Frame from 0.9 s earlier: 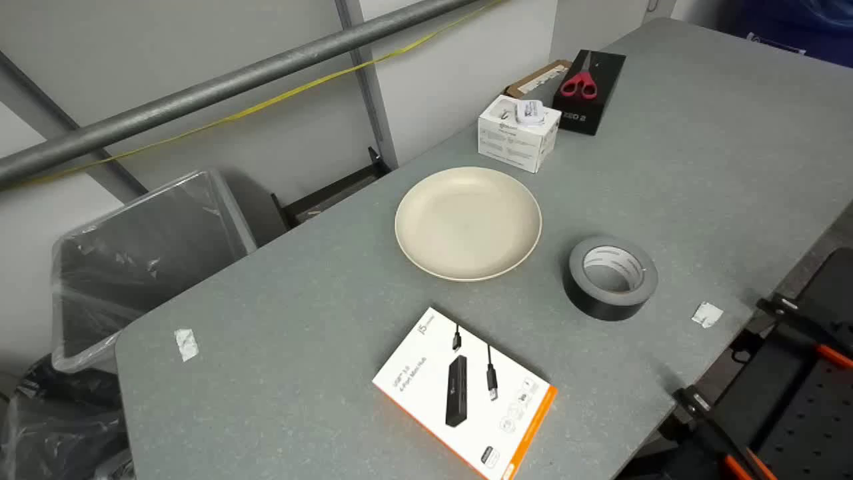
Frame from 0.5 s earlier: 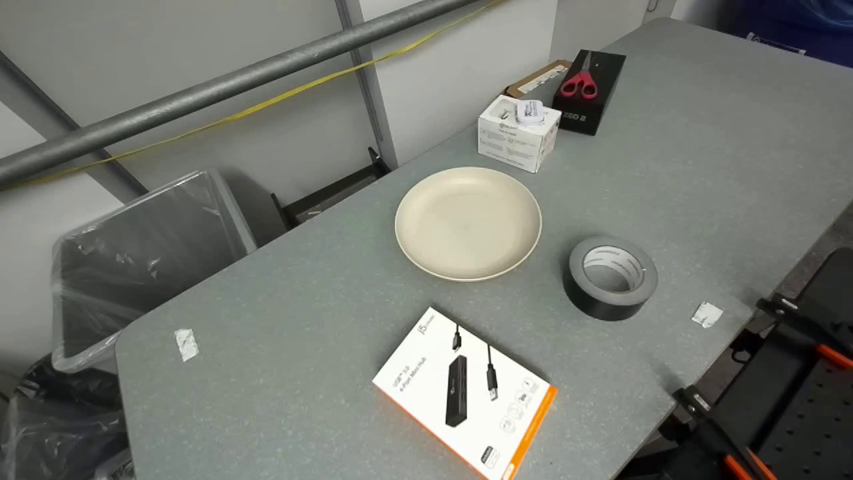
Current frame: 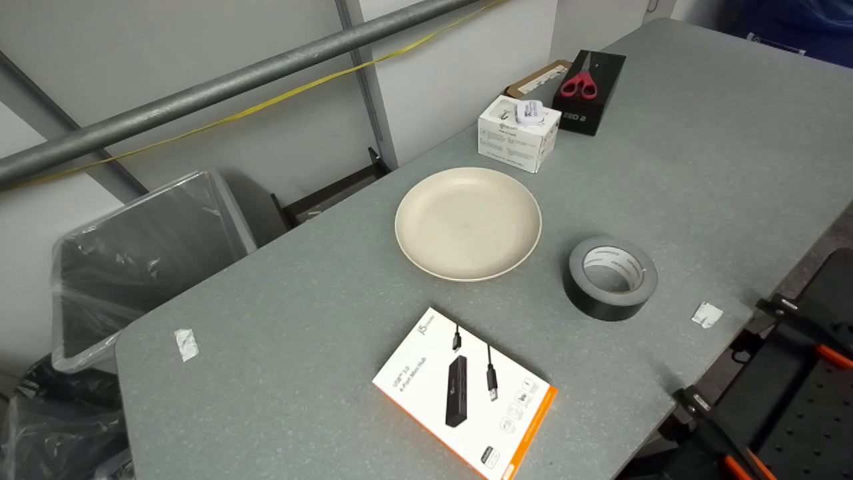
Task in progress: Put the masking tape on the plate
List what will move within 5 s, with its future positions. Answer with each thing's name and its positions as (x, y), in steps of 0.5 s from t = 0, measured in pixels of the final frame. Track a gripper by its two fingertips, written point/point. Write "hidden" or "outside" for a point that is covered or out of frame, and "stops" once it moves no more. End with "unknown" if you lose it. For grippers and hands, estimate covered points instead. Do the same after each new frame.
gray and black tape roll: (610, 277) (610, 277) (610, 277) (610, 277) (610, 277) (610, 277) (610, 277) (605, 257) (590, 234) (559, 211) (504, 192)
black robot gripper: outside outside (702, 201)/(754, 151) (636, 256)/(680, 214) (625, 262)/(667, 222) (613, 268)/(654, 233) (622, 272)/(629, 265) (619, 250)/(627, 243) (605, 229)/(616, 220) (576, 208)/(590, 200) (522, 193)/(536, 186)

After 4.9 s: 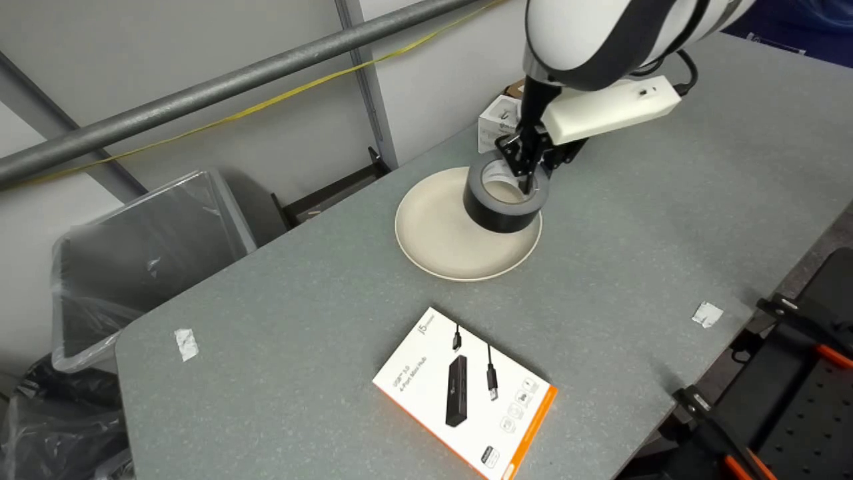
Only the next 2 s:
gray and black tape roll: (507, 191) (484, 201) (461, 211) stops
black robot gripper: (525, 192)/(540, 185) (500, 200)/(514, 194) (476, 208)/(489, 203) (462, 203)/(497, 193) (454, 200)/(503, 187)

